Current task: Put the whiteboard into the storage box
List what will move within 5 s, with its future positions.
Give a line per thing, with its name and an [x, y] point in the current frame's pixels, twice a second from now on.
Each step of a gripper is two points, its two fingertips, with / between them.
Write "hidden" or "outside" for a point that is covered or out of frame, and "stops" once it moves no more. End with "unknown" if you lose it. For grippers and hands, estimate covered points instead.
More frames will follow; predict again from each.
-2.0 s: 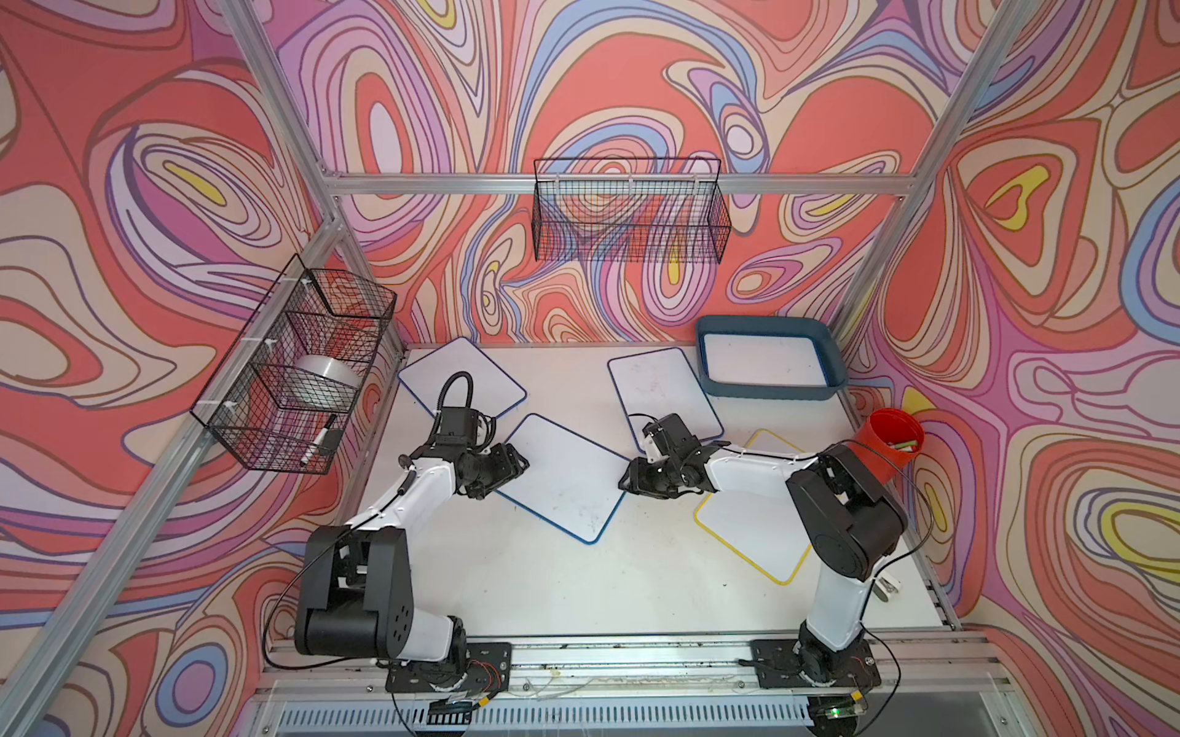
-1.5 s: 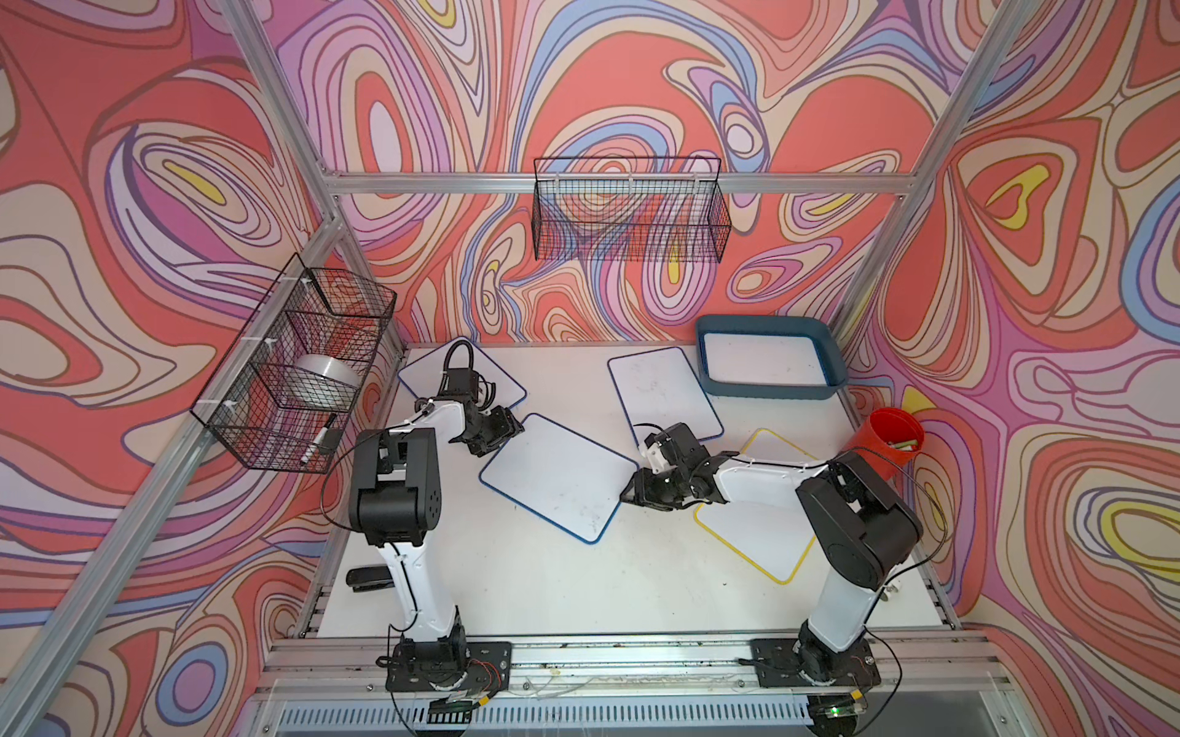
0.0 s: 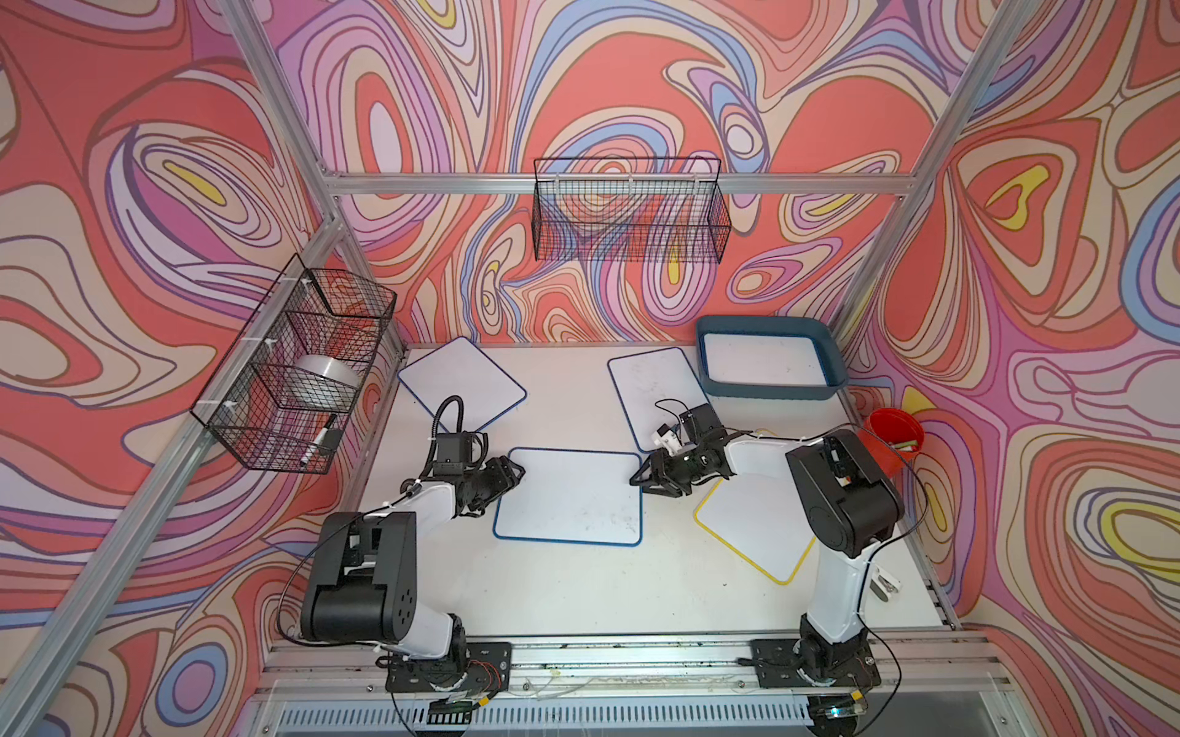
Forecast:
blue-framed whiteboard: [570, 496] [573, 481] [575, 474] [577, 462] [581, 458] [583, 455] [583, 457] [584, 455] [587, 455] [598, 462] [602, 466]
robot's left gripper: [503, 489]/[524, 474] [507, 487]/[526, 472] [507, 487]/[527, 472] [510, 485]/[528, 469] [515, 487]/[532, 471] [519, 489]/[536, 473] [519, 490]/[536, 473] [521, 490]/[537, 474] [525, 490]/[541, 474] [536, 500]/[552, 483] [536, 502]/[552, 486]
robot's right gripper: [629, 482]/[640, 489] [634, 454]/[642, 462] [633, 439]/[638, 446] [631, 419]/[634, 427] [636, 408]/[637, 419] [637, 400]/[636, 411] [640, 402]/[638, 413] [640, 405]/[639, 416] [622, 404]/[626, 414] [627, 420]/[637, 427] [636, 432]/[639, 434]

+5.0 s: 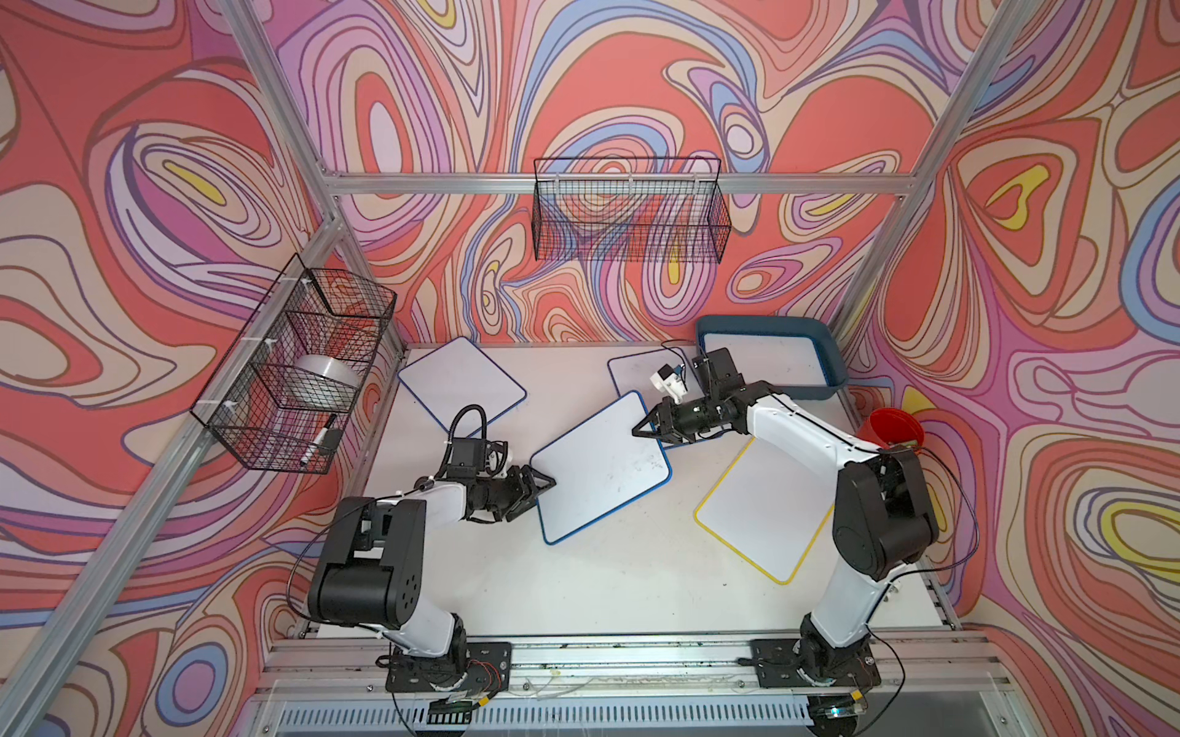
blue-framed whiteboard: [601, 466] [615, 463] [624, 440] [620, 439] [619, 435] [613, 426] [609, 406] [633, 392] [645, 392] [659, 400] [708, 371]
robot's left gripper: [536, 502]/[552, 486] [534, 503]/[549, 485] [540, 493]/[551, 475] [551, 469]/[555, 455] [561, 450]/[561, 447] [562, 442]/[562, 441] [551, 422]/[551, 421] [598, 405]/[598, 404] [606, 410]/[606, 407] [577, 434]/[577, 422] [551, 446]/[557, 434]
robot's right gripper: [634, 431]/[638, 433] [654, 431]/[655, 432] [673, 414]/[673, 416] [671, 414]/[671, 415] [671, 410]/[672, 411] [678, 410]/[681, 416] [691, 417]/[696, 427] [668, 412]/[670, 422] [670, 409]/[670, 412] [688, 410]/[689, 415] [726, 375]/[727, 379]

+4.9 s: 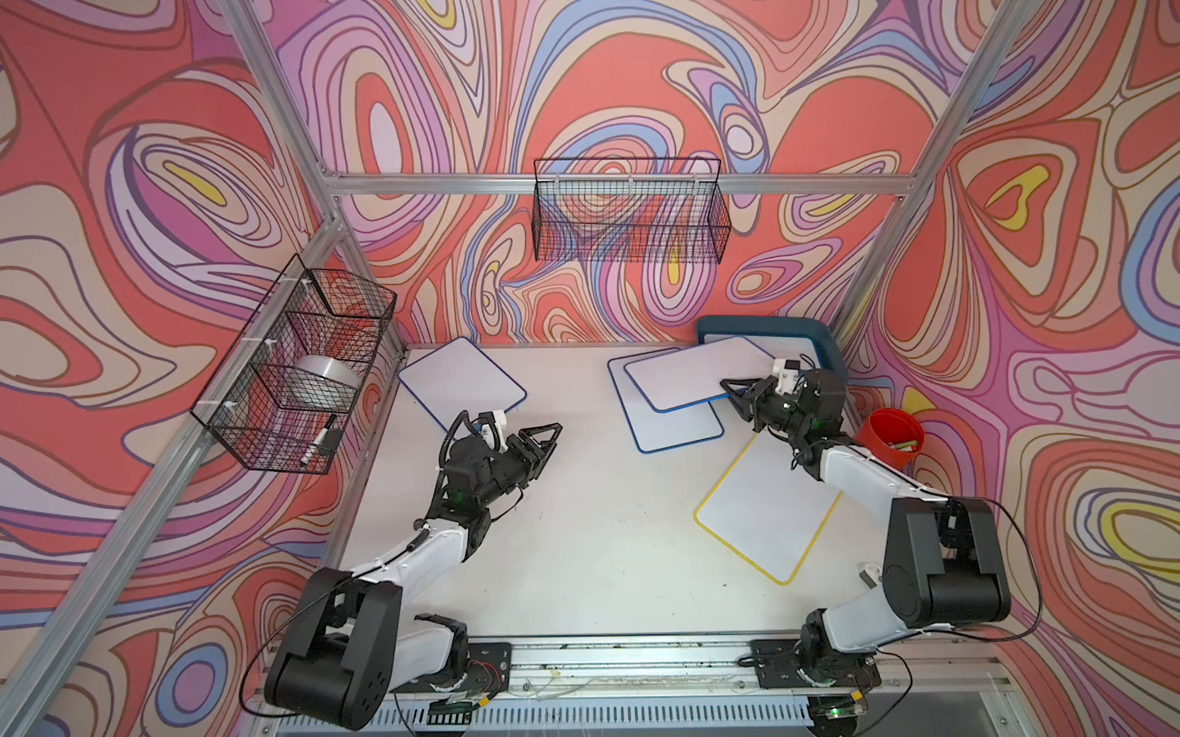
blue-framed whiteboard: [701, 374] [754, 359] [780, 364] [761, 361] stops
robot's left gripper: [554, 441]/[559, 429] [521, 448]/[536, 435] [513, 436]/[532, 424] [495, 446]/[511, 432] [494, 444]/[508, 429] [497, 445]/[510, 430] [495, 450]/[509, 435] [486, 458]/[503, 443] [487, 462]/[504, 446] [490, 417]/[509, 407] [485, 407]/[504, 401]
robot's right gripper: [723, 381]/[723, 385] [775, 368]/[776, 372] [793, 373]/[794, 377] [779, 365]/[783, 377] [775, 357]/[783, 373] [769, 354]/[778, 370] [691, 398]/[705, 407] [656, 445]/[671, 449] stops

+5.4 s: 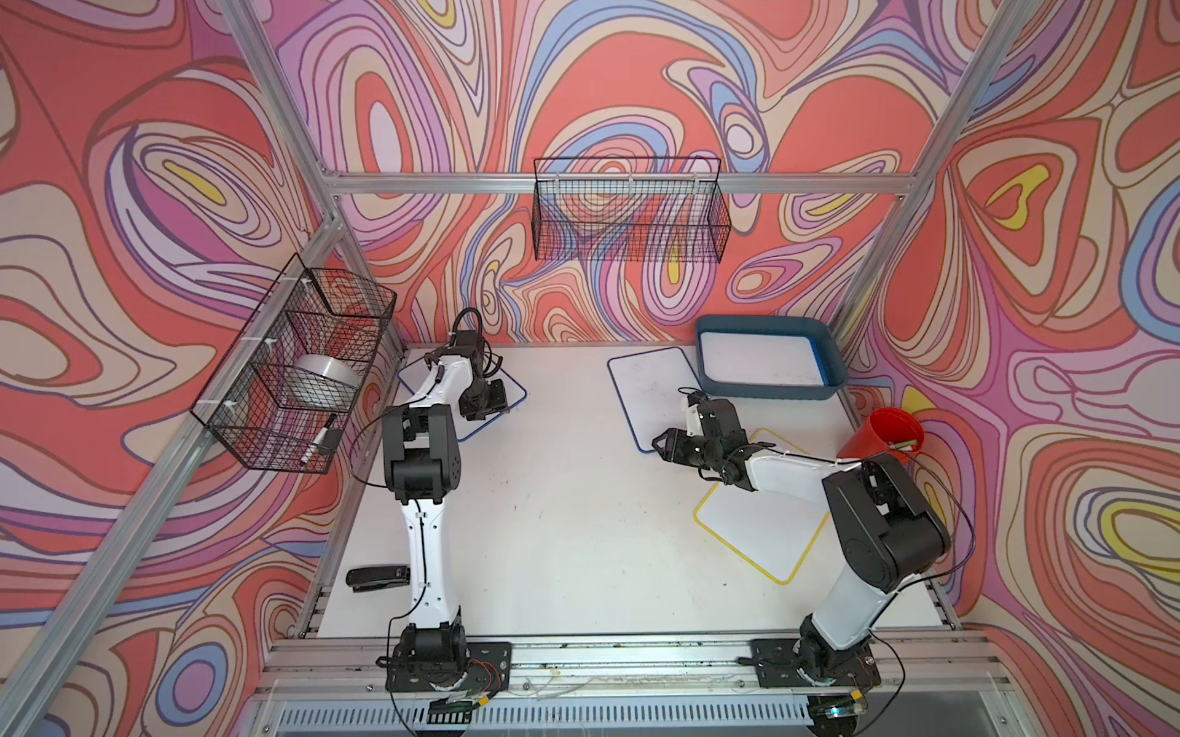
blue-framed whiteboard: [463, 387] [470, 393] [500, 407] [545, 433] [559, 442] [559, 442] [559, 442] [559, 442] [559, 442] [565, 459] [570, 476]
robot's left gripper: [486, 417]/[506, 411] [495, 416]/[514, 411] [548, 424]/[568, 422] [605, 455]/[624, 451] [590, 431]/[610, 429] [511, 404]/[532, 399] [512, 363]/[536, 359] [535, 370]/[558, 367] [536, 375]/[560, 372] [530, 388]/[554, 386] [534, 410]/[558, 409]

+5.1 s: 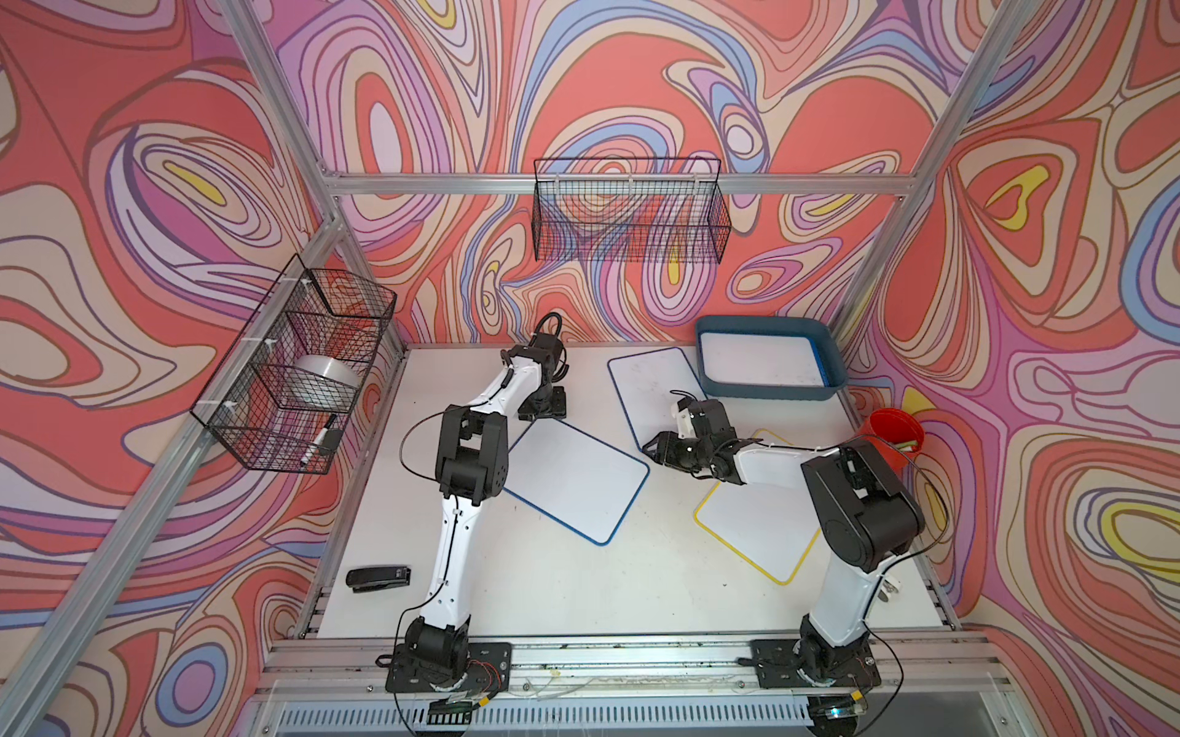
blue-framed whiteboard: [572, 479] [576, 518] [577, 535] [577, 536] [577, 536] [580, 536] [586, 536] [592, 536] [595, 535] [582, 536] [574, 536]
robot's left gripper: [533, 419]/[557, 418] [522, 460]/[548, 458] [493, 488]/[521, 479] [493, 520]/[522, 510] [507, 524]/[534, 512] [498, 530]/[527, 520] [492, 534]/[522, 526] [515, 533]/[543, 522] [518, 532]/[545, 521] [510, 536]/[539, 526] [496, 544]/[527, 536]
robot's right gripper: [644, 448]/[659, 454] [643, 449]/[657, 455] [651, 461]/[665, 467] [653, 509]/[670, 515] [642, 523]/[658, 529] [630, 511]/[644, 520] [623, 504]/[636, 515] [605, 496]/[614, 507] [651, 505]/[668, 512] [641, 513]/[656, 522] [629, 504]/[640, 515]

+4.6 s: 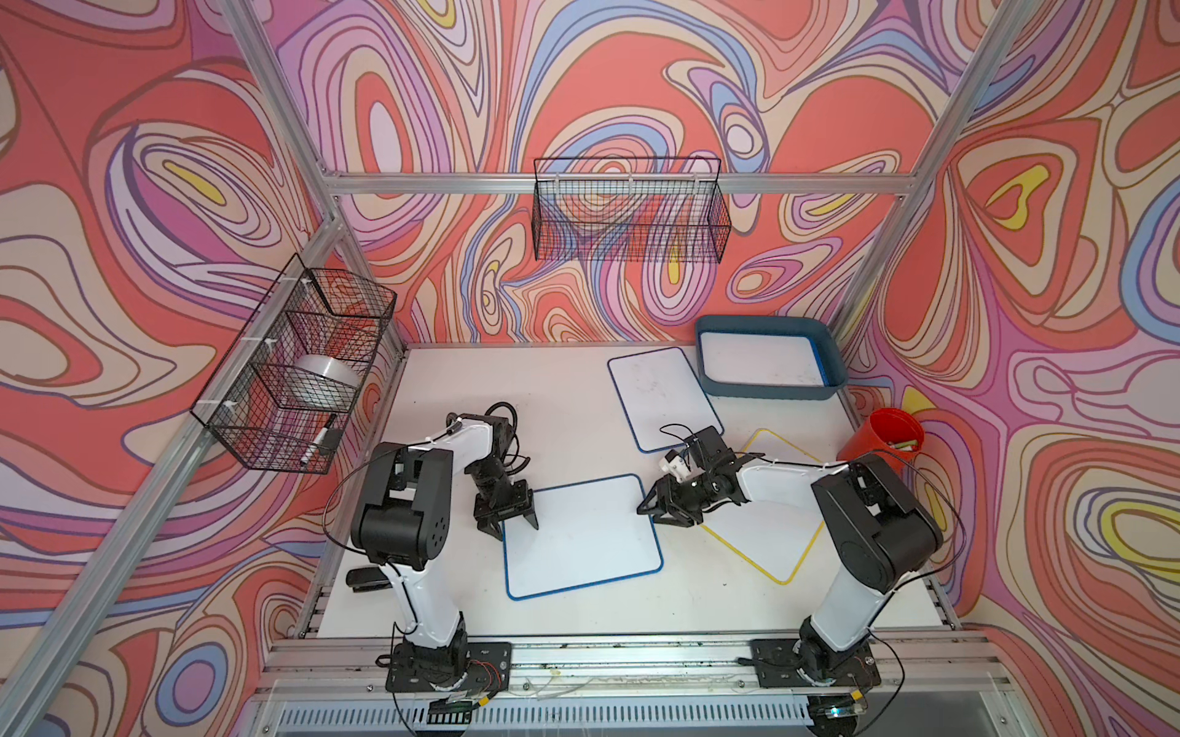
blue-framed whiteboard: [579, 536] [573, 536] [587, 535] [596, 534] [592, 528] [581, 513] [567, 504] stops
robot's left gripper: [505, 538]/[535, 529] [498, 543]/[528, 535] [520, 538]/[549, 527] [519, 469]/[545, 458] [544, 464]/[568, 453] [526, 507]/[551, 495] [517, 534]/[544, 520] [518, 534]/[544, 518] [517, 533]/[543, 517] [512, 527]/[538, 509] [517, 521]/[542, 503]
robot's right gripper: [637, 512]/[651, 521] [627, 501]/[637, 513] [622, 505]/[633, 514] [648, 564]/[664, 570] [653, 576]/[669, 582] [611, 526]/[625, 533] [601, 498]/[615, 503] [599, 489]/[612, 497] [603, 497]/[616, 504] [603, 485]/[620, 486] [595, 483]/[610, 485]

